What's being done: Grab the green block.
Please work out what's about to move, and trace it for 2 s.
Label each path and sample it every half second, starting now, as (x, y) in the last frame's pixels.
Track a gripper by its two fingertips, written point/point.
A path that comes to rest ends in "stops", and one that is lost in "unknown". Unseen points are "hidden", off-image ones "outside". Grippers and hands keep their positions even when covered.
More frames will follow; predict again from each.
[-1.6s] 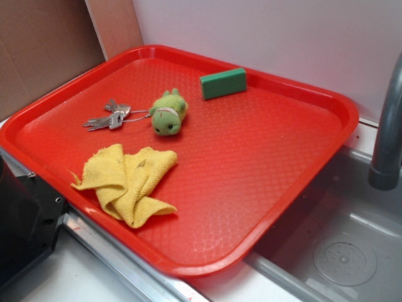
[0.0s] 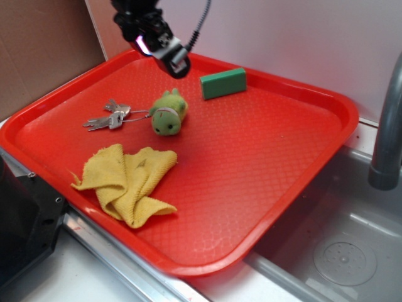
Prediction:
green block: (223, 84) (223, 81) (217, 74) (203, 61) (168, 36)
robot's right gripper: (154, 59)/(178, 73) (195, 70)/(220, 83) (208, 89)/(223, 99) (197, 84)/(211, 91) (157, 53)/(176, 56)

